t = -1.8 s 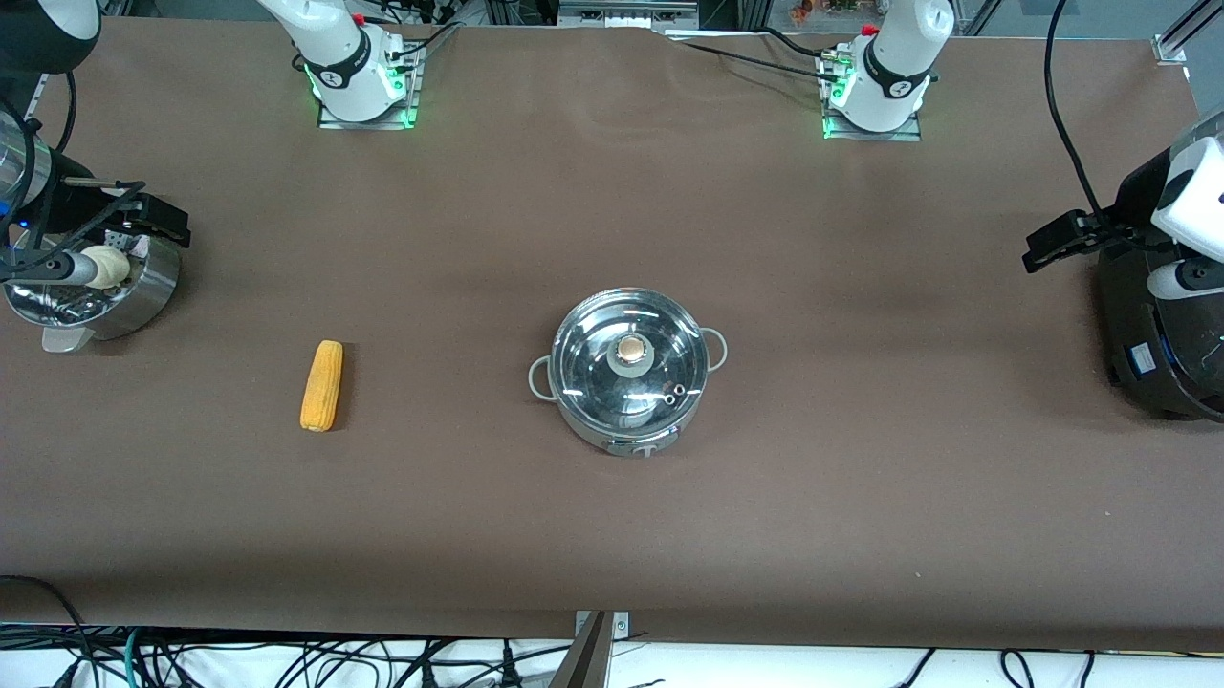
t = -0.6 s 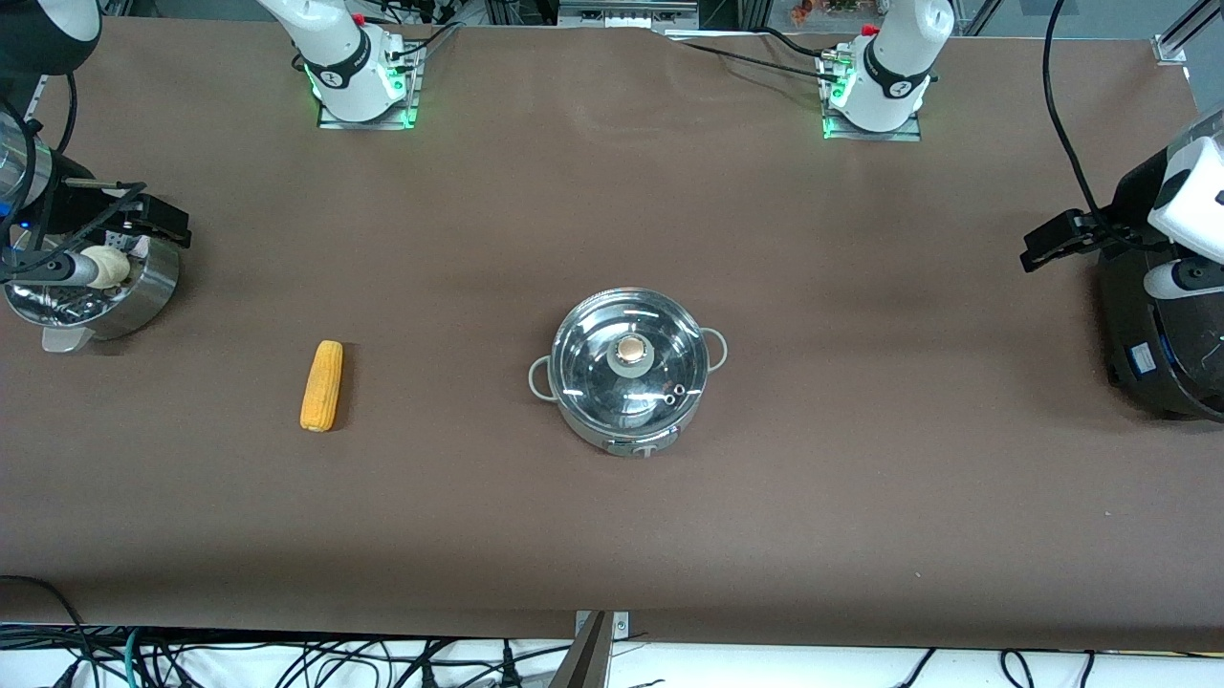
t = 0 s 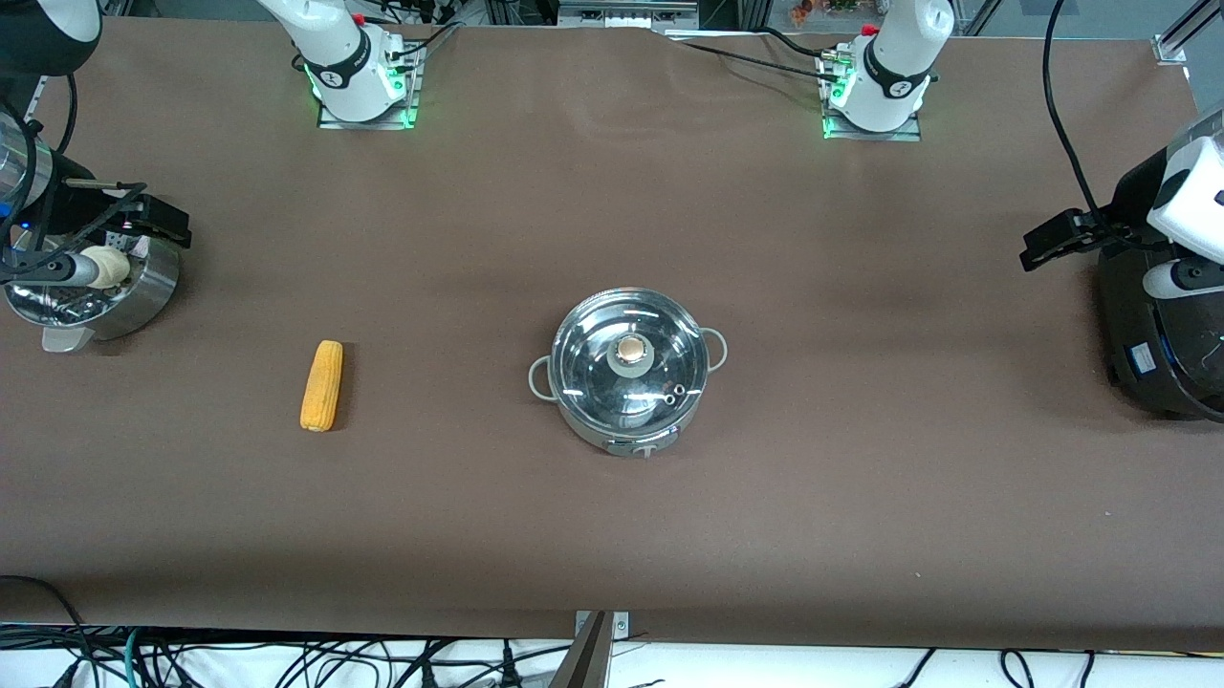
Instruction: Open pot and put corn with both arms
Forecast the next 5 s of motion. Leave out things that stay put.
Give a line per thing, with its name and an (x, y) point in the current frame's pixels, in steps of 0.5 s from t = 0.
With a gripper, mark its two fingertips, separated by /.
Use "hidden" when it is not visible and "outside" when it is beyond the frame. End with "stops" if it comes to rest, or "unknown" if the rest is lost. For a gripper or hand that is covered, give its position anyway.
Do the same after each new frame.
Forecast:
robot's left gripper: (1025, 263)/(1101, 252) (1025, 263)/(1101, 251) (1025, 263)/(1101, 251) (1025, 263)/(1101, 251) (1025, 263)/(1101, 251) (1016, 265)/(1091, 255) (995, 285)/(1067, 274) (928, 274)/(996, 265) (754, 293)/(820, 279) (640, 341)/(694, 324) (605, 347)/(656, 329)
robot's right gripper: (106, 238)/(184, 241) (106, 238)/(184, 241) (106, 238)/(184, 241) (106, 238)/(183, 241) (105, 240)/(183, 243) (108, 256)/(184, 259) (131, 297)/(204, 298) (194, 349)/(257, 349) (247, 382)/(301, 383) (278, 390)/(328, 390) (288, 394)/(337, 395)

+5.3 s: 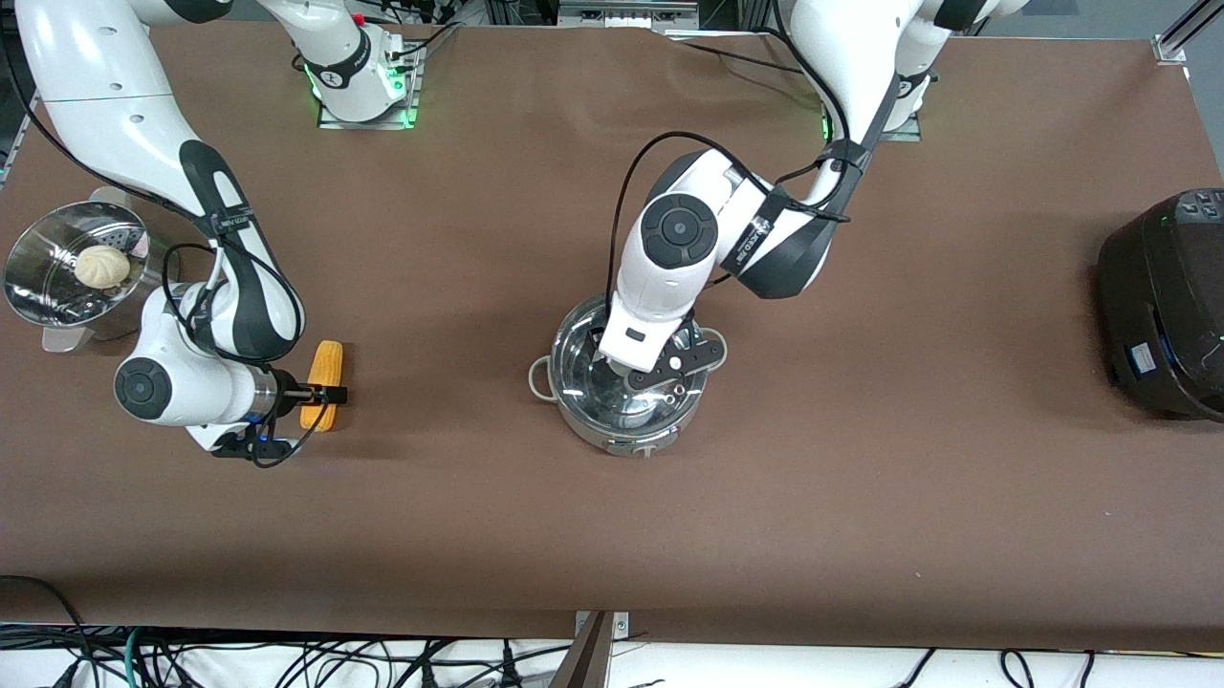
yellow corn cob: (321, 384) (321, 384) (321, 386) (305, 384) (273, 376) (269, 366) (387, 350) (529, 331) (611, 332) (631, 344) (637, 353)
glass pot lid with knob: (629, 357) (629, 357) (629, 357) (656, 352) (709, 342) (770, 332) (867, 321) (920, 325) (918, 355) (901, 371) (897, 371)
robot's left gripper: (606, 357)/(656, 338) (610, 362)/(649, 348) (615, 361)/(643, 351) (618, 357)/(646, 346) (658, 338)/(689, 326) (765, 333)/(799, 327) (917, 305)/(951, 303) (920, 323)/(951, 322) (918, 349)/(946, 349) (900, 365)/(926, 365) (897, 367)/(947, 366)
robot's right gripper: (293, 395)/(340, 396) (312, 393)/(335, 393) (315, 393)/(332, 393) (304, 403)/(321, 403) (276, 397)/(294, 397) (245, 374)/(265, 373) (361, 358)/(382, 356) (523, 341)/(545, 339) (605, 341)/(624, 339) (620, 353)/(639, 352) (622, 359)/(648, 358)

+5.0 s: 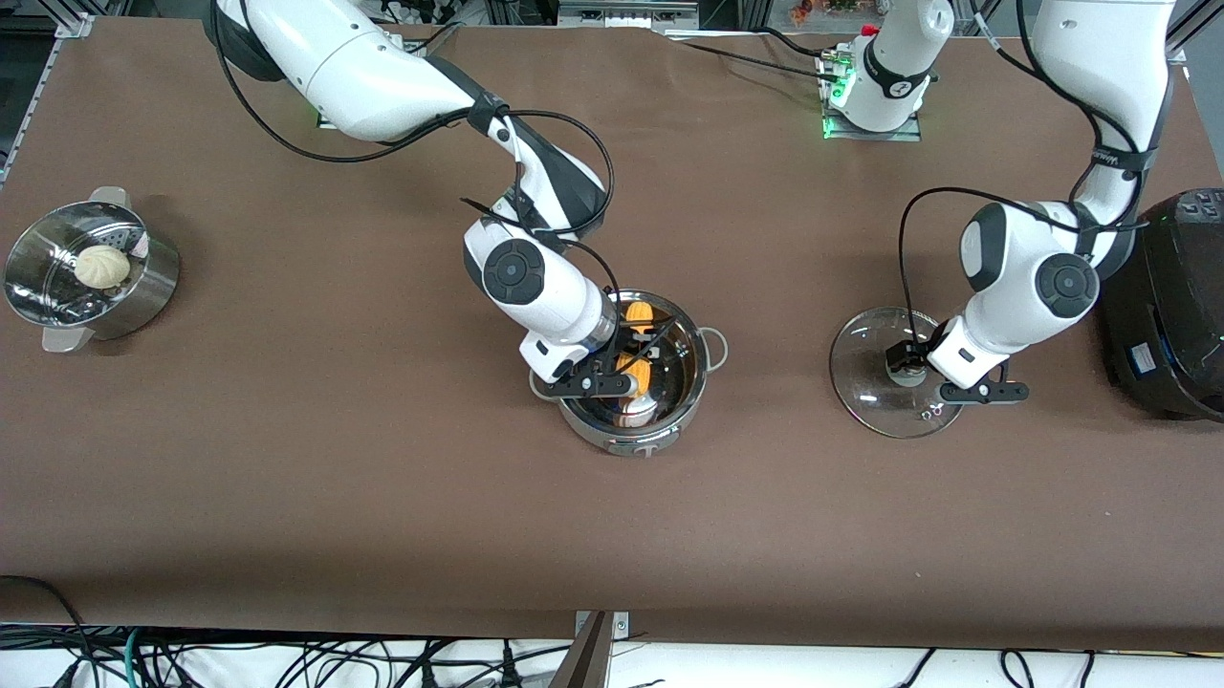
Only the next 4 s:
yellow corn cob: (637, 352) (633, 376) stops
robot's left gripper: (896, 368)/(945, 367) (958, 317)/(1019, 316) (1046, 256)/(1121, 252) (1050, 247)/(1125, 239) (1053, 248)/(1128, 240) (1067, 247)/(1144, 236) stops
robot's right gripper: (623, 359)/(647, 358) (601, 363)/(655, 360) (492, 354)/(554, 349) (289, 335)/(356, 340) (145, 299)/(215, 300) (92, 257)/(172, 265) (79, 219)/(159, 230) (90, 235)/(162, 236) (86, 243)/(158, 244)

